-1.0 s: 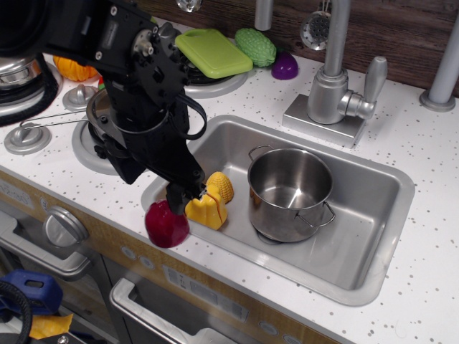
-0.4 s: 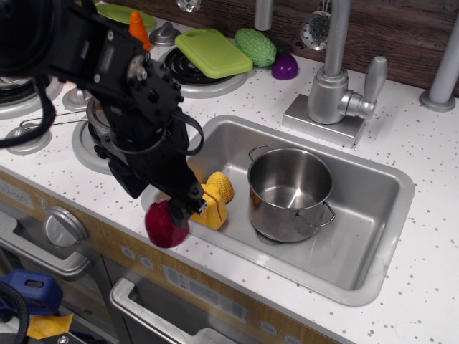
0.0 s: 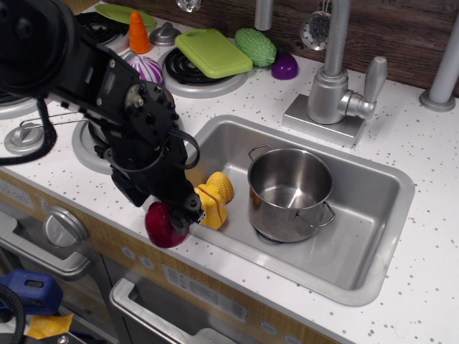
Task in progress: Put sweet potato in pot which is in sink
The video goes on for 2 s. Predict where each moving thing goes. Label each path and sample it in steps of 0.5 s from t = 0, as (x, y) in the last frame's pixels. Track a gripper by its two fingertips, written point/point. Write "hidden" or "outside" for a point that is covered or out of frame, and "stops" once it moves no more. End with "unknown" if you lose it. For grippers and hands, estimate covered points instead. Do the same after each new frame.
dark red toy sweet potato: (167, 224) (164, 221) (171, 203) (223, 184) (284, 172)
black robot gripper: (138, 205)/(181, 233) (146, 214)/(181, 236) (153, 195)/(188, 217) (207, 175)/(242, 198) (267, 163)/(303, 184)

